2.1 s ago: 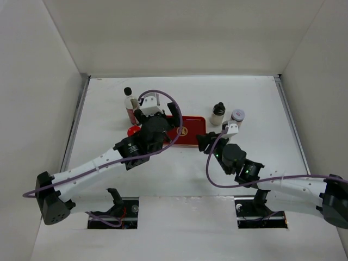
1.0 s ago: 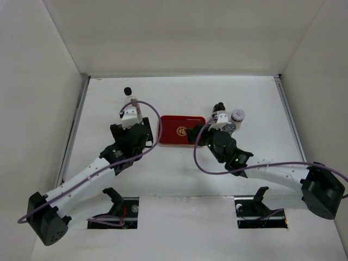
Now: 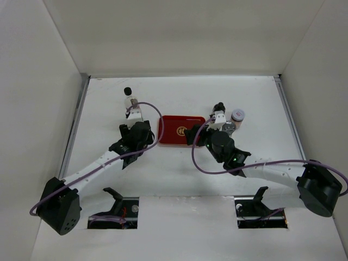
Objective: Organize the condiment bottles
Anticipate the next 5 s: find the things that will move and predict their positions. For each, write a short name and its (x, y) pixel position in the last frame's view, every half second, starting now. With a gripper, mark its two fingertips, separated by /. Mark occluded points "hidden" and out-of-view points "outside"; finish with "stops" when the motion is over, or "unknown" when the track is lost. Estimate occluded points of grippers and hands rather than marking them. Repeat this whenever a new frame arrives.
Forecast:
grey-topped glass grinder: (226, 133) (226, 133) (226, 133) (226, 133) (226, 133) (226, 133) (226, 133) (223, 132) (203, 122) (182, 119) (183, 120)
robot's left gripper: (132, 135)/(146, 133) (152, 111)/(167, 111) (161, 112)/(175, 112) (160, 108)/(178, 108) (154, 108)/(162, 107) (138, 126)/(145, 123) (136, 125)/(146, 121) stops
robot's right gripper: (185, 130)/(200, 128) (186, 129)/(201, 127) (192, 125)/(207, 124) (192, 125)/(208, 124) (201, 125)/(204, 125) (217, 119)/(237, 123) (222, 122)/(241, 126) (221, 124)/(234, 126) (195, 109)/(208, 109) (177, 110)/(189, 109) (175, 109)/(191, 107)

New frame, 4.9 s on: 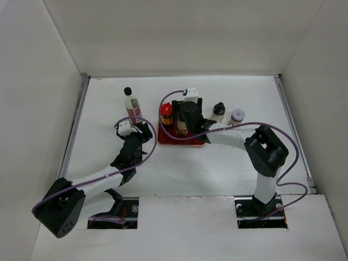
black-capped white shaker: (217, 114) hidden (217, 114) (217, 114) (209, 117) (199, 121) (198, 122) (198, 122) (198, 122) (198, 122) hidden
small white-lidded jar: (237, 119) (237, 119) (237, 119) (237, 119) (237, 119) (237, 119) hidden hidden (224, 129) (197, 136) (191, 133)
robot's right gripper: (175, 110)/(191, 108) (199, 99)/(216, 101) (213, 103)/(229, 106) (213, 106)/(225, 108) (200, 107)/(212, 108) (191, 112)/(206, 113) (226, 99)/(243, 106) (233, 112)/(246, 117) (223, 121)/(236, 124) (193, 129)/(206, 129) (185, 129)/(198, 127)

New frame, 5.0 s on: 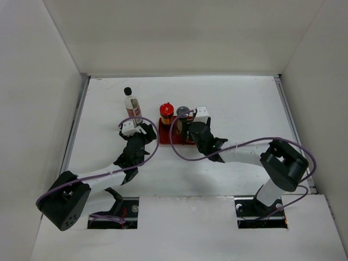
tall clear bottle with red label: (133, 107) (133, 107) (133, 107) (133, 107) (134, 108) (144, 116) (162, 128) (172, 124) stops
robot's left gripper: (137, 128)/(150, 124) (131, 121)/(145, 115) (115, 93)/(132, 84) (118, 93)/(131, 88) (125, 91)/(131, 90) (135, 99)/(142, 97) (159, 106)/(167, 106) (168, 106)/(175, 107) (153, 106)/(176, 105) (114, 122)/(133, 111) (119, 138)/(136, 127)
robot's right gripper: (184, 128)/(198, 126) (194, 118)/(202, 117) (204, 127)/(212, 127) (198, 129)/(210, 128) (199, 128)/(210, 128) (199, 128)/(211, 127) (201, 128)/(213, 127) (201, 127)/(213, 127) (200, 127)/(215, 127) (209, 124)/(225, 126) (214, 125)/(230, 130)

